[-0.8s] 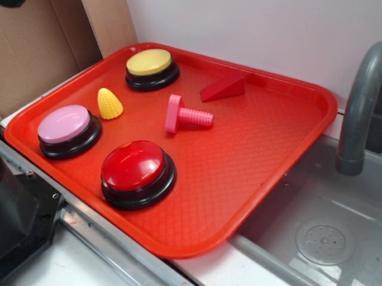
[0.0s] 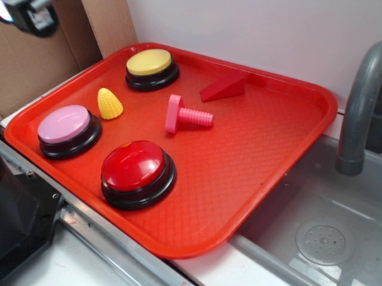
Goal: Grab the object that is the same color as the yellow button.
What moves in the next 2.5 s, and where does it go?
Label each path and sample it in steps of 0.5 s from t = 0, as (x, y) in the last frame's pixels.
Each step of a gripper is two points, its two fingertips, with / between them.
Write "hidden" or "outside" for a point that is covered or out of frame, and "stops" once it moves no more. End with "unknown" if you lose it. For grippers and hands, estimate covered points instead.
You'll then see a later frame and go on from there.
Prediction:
yellow toy corn: (109, 104) (109, 104) (108, 104) (108, 104) (105, 101) (102, 98)
robot's right gripper: (18, 20)/(49, 29) (61, 47)/(94, 55) (72, 73)/(108, 83) (83, 95)/(116, 105) (95, 107)/(123, 114) (96, 107)/(119, 113)

